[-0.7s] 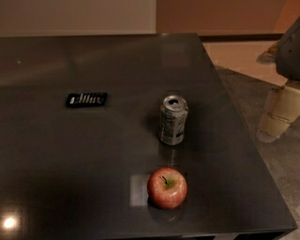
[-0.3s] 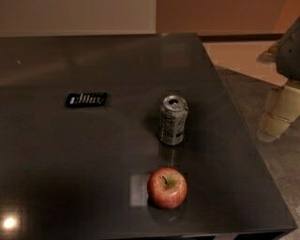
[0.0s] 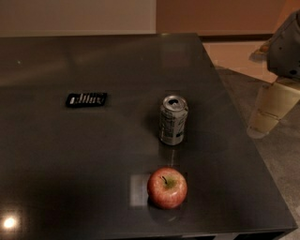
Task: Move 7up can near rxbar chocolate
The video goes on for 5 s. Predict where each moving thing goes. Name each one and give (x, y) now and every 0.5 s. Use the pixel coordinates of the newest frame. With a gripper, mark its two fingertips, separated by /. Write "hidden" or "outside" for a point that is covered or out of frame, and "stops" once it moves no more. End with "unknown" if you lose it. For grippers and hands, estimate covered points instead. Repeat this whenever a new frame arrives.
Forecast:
silver 7up can: (173, 120) (173, 120) (173, 120) (173, 120) (173, 120) (173, 120) (173, 120) (173, 120) (172, 120) (168, 118) (158, 107)
robot gripper: (255, 134)/(252, 57) (239, 130)/(238, 57) (217, 132)/(216, 62) (204, 133)/(203, 66) (194, 135)/(192, 71) (187, 138)/(185, 75) (182, 139)/(180, 77) (177, 136)/(176, 82) (172, 129)/(172, 91) (167, 123)/(168, 95) (157, 112)/(157, 84)

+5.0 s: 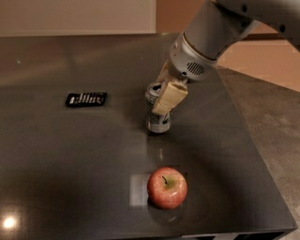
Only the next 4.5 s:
silver 7up can: (158, 107) (150, 95) (143, 85) (138, 81) (132, 79) (129, 80) (125, 83) (120, 87) (117, 88) (117, 87)
robot gripper: (157, 112)/(157, 84) (148, 98)/(149, 72) (141, 88)/(142, 63) (135, 83)/(137, 60) (128, 81)/(130, 59) (125, 82)/(127, 60) (121, 85)/(123, 63) (116, 89)/(118, 66) (114, 90)/(116, 67) (113, 90)/(115, 67)

